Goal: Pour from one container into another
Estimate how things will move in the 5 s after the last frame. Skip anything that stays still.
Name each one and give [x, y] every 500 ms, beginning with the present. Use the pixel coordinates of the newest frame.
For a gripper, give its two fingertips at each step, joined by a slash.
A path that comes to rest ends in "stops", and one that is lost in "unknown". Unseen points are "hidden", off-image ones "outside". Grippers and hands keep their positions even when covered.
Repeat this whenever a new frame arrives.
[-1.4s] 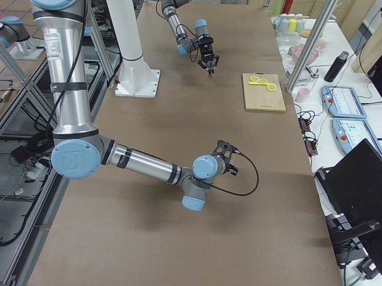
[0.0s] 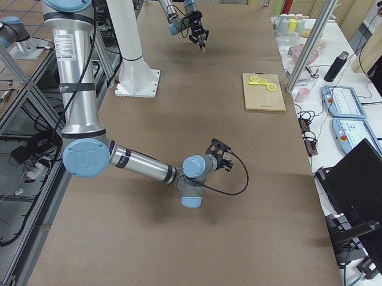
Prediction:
metal jigger: [202, 44] [211, 36] [220, 28] [225, 24] [229, 20] [230, 24] [230, 28] [232, 32] [232, 36] [229, 39] [227, 41]
small clear glass cup: [227, 157] [221, 158] [215, 158] [212, 159] [209, 160] [209, 159] [209, 159] [209, 159] [208, 160] [205, 159] [204, 159]
robot's left gripper: [205, 49]/[202, 50] [212, 41]/[209, 42] [223, 32]/[221, 34] [230, 25]/[229, 27] [232, 22]/[232, 24] [232, 27]/[232, 29] [231, 30]/[232, 32] [233, 35]/[234, 36] [234, 38]/[235, 39] [231, 41]/[232, 42] [229, 43]/[230, 44]
robot's right gripper: [223, 157]/[230, 162] [215, 159]/[222, 163] [210, 156]/[218, 161] [206, 157]/[214, 161] [205, 159]/[212, 163] [204, 158]/[211, 163] [203, 158]/[211, 162] [199, 156]/[213, 164] [198, 156]/[212, 164] [198, 154]/[212, 162] [195, 154]/[209, 162]

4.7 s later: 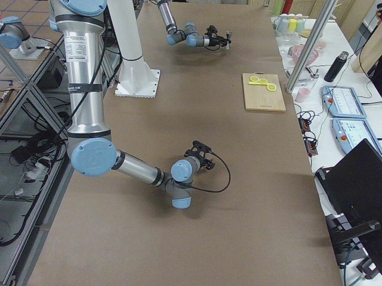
robot's left gripper: [230, 42]/[231, 43] [228, 43]/[229, 44] [228, 44]/[229, 45] [227, 44]/[228, 45] [227, 43]/[228, 45] [226, 42]/[229, 47] [224, 41]/[228, 47] [223, 36]/[227, 42] [223, 32]/[227, 39] [223, 30]/[226, 37] [223, 31]/[225, 40]
robot's right gripper: [197, 153]/[211, 161] [194, 155]/[208, 163] [191, 162]/[206, 170] [185, 172]/[200, 183] [189, 179]/[200, 195] [197, 182]/[203, 200] [206, 179]/[209, 199] [207, 180]/[208, 200] [200, 173]/[202, 192] stops

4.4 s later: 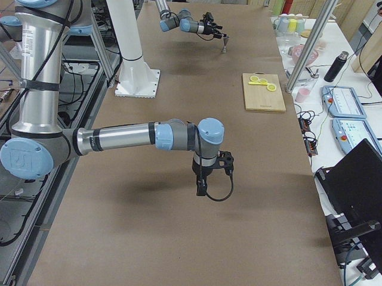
robot's left gripper: [223, 30]/[226, 37] [223, 31]/[225, 39] [224, 36]/[223, 46] [223, 43]/[218, 53] [222, 45]/[214, 55] [226, 42]/[216, 50] [229, 35]/[219, 42] [231, 24]/[223, 30] [230, 10]/[224, 16] [219, 0]/[216, 6] outside/[205, 2]
robot's right gripper: [198, 175]/[199, 194] [199, 174]/[200, 193] [195, 177]/[195, 197] [193, 178]/[192, 198] [196, 178]/[195, 198] [197, 177]/[197, 197] stops

